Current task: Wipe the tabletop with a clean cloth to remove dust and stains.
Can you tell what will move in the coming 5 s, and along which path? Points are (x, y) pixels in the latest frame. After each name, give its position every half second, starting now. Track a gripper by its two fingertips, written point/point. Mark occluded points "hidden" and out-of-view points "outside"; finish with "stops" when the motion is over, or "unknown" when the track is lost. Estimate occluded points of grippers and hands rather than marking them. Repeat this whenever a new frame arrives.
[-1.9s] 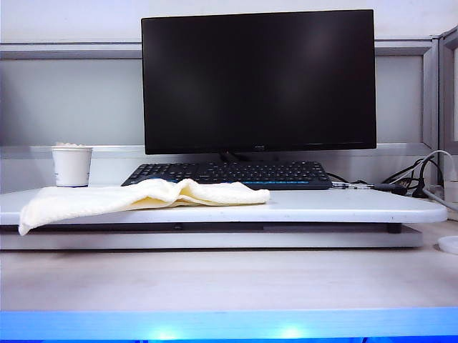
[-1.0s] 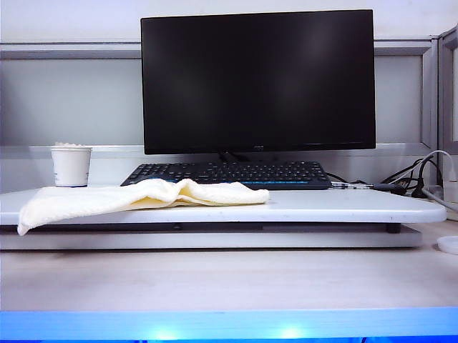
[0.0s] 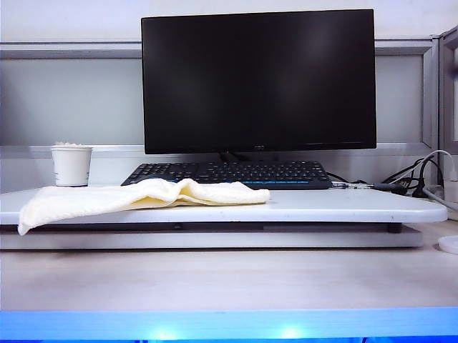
pale yellow cloth: (140, 199) (140, 199) (140, 199) (140, 199) (148, 200) (191, 197) (265, 191) (326, 190) (326, 191) (229, 192) (193, 199)
blue and black computer mouse: (153, 185) (153, 185) (153, 185) (153, 185) hidden (153, 185) (153, 185) (153, 185) (151, 185) (144, 184) (133, 184)
robot's right gripper: (451, 63)/outside outside/(394, 44) (198, 40)/(246, 82) (128, 122)/(177, 151) (154, 197)/(156, 198) (220, 208)/(222, 209) (276, 202)/(278, 203) (354, 195)/(355, 195) (337, 194)/(338, 194) (231, 196)/(232, 196) (134, 171)/(136, 172)

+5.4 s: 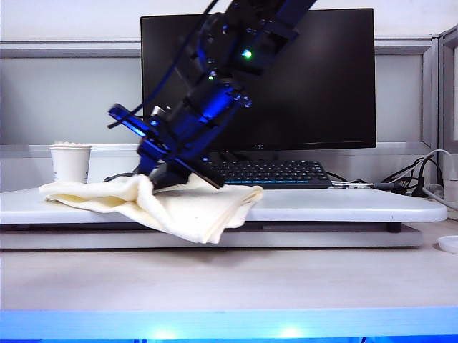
pale yellow cloth: (163, 204) (202, 196) (218, 194) (273, 192) (326, 191) (343, 191) (347, 192) stops
robot's right gripper: (132, 193)/(134, 194) (203, 199)/(204, 200) (224, 208)/(225, 209) (282, 205)/(284, 206) (325, 201)/(326, 202) (301, 173)/(343, 197) (294, 78)/(333, 107) (361, 29)/(391, 44) outside outside outside

